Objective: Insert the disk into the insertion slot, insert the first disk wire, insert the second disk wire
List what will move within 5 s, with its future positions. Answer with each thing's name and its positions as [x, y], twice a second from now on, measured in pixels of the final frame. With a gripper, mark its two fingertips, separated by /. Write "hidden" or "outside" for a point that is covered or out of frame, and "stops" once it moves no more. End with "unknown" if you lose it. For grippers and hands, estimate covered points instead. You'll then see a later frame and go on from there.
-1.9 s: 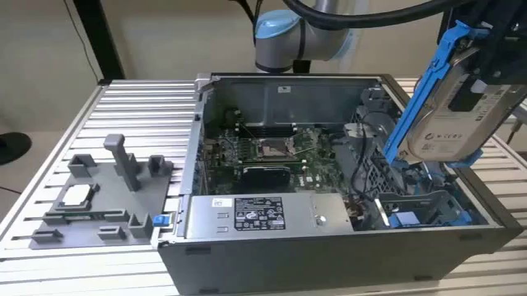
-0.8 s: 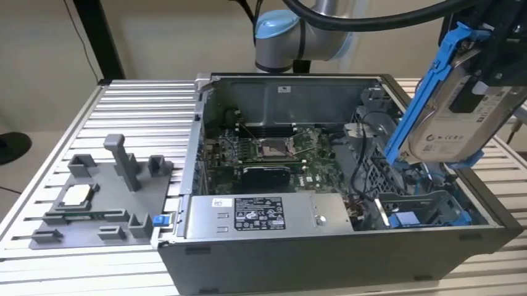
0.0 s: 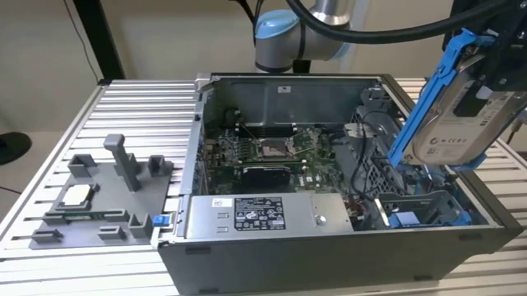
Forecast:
hard disk in blue caddy: [471, 105] [473, 110] [475, 114] [475, 118] [476, 121] [475, 124] [474, 128] [471, 132] [467, 136] [464, 140] [461, 144]
gripper: [455, 107]/[455, 107] [456, 110]/[456, 110] [457, 114]/[457, 114] [457, 117]/[457, 117] [458, 119]/[458, 119] [458, 123]/[458, 123] [456, 128]/[456, 128] [454, 132]/[454, 132] [452, 136]/[452, 136] [450, 140]/[450, 140] [447, 144]/[447, 144]

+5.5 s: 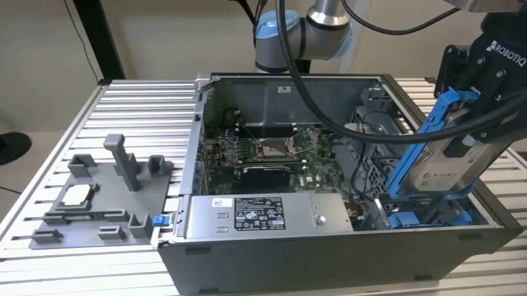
hard disk in blue caddy: [458, 147] [456, 150] [454, 152] [452, 154] [450, 157] [449, 158] [448, 159] [448, 160] [448, 160] stops
gripper: [445, 147]/[445, 147] [444, 149]/[444, 149] [443, 151]/[443, 151] [441, 153]/[441, 153] [439, 156]/[439, 156] [438, 158]/[438, 158] [438, 158]/[438, 158] [438, 159]/[438, 159] [437, 160]/[437, 160] [436, 161]/[436, 161] [434, 163]/[434, 163]

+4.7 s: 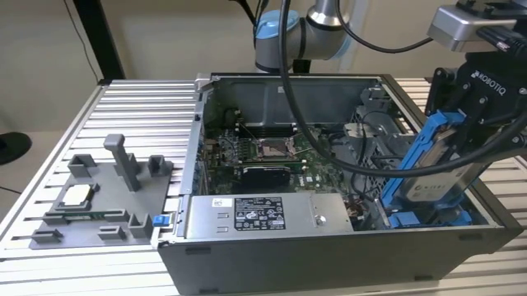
hard disk in blue caddy: [446, 163] [445, 164] [444, 166] [442, 168] [440, 170] [437, 174] [433, 180] [429, 184] [426, 191] [412, 212] [404, 224]
gripper: [435, 162]/[435, 162] [434, 164]/[434, 164] [435, 165]/[435, 165] [432, 166]/[432, 166] [428, 170]/[428, 170] [425, 175]/[425, 175] [421, 179]/[421, 179] [419, 182]/[419, 182] [408, 153]/[442, 203] [413, 145]/[448, 196] [419, 134]/[458, 185]

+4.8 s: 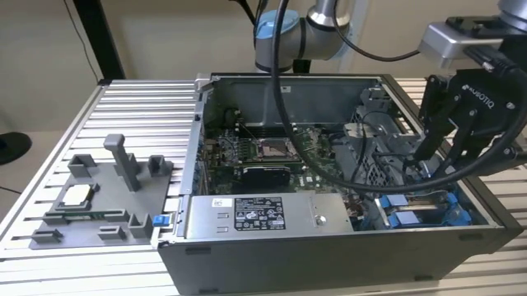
gripper: [417, 139]/[454, 189] [419, 132]/[457, 182] [412, 127]/[448, 175] [408, 130]/[442, 176] [404, 132]/[438, 179] [403, 134]/[438, 181] [401, 134]/[436, 180] [401, 132]/[434, 179] stops

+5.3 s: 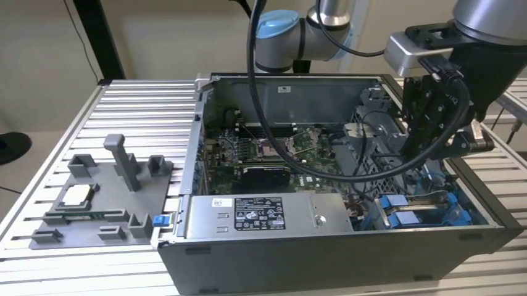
gripper: [399, 130]/[432, 177] [399, 129]/[430, 176] [409, 157]/[409, 157] [410, 157]/[410, 157] [418, 159]/[418, 159] [426, 163]/[426, 163] [432, 168]/[432, 168] [434, 173]/[434, 173] [435, 177]/[435, 177] [435, 181]/[435, 181] [436, 183]/[436, 183]

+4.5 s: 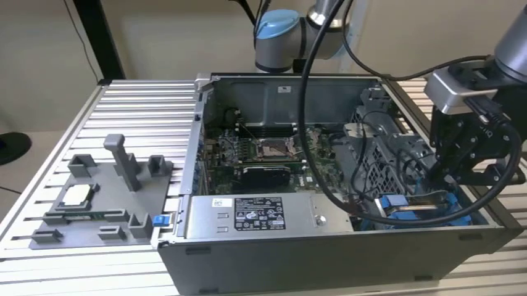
gripper: [435, 181]/[435, 181] [436, 183]/[436, 183] [437, 186]/[437, 186] [438, 188]/[438, 188] [437, 189]/[437, 189] [437, 190]/[437, 190] [436, 190]/[436, 190] [436, 190]/[436, 190] [436, 191]/[436, 191] stops

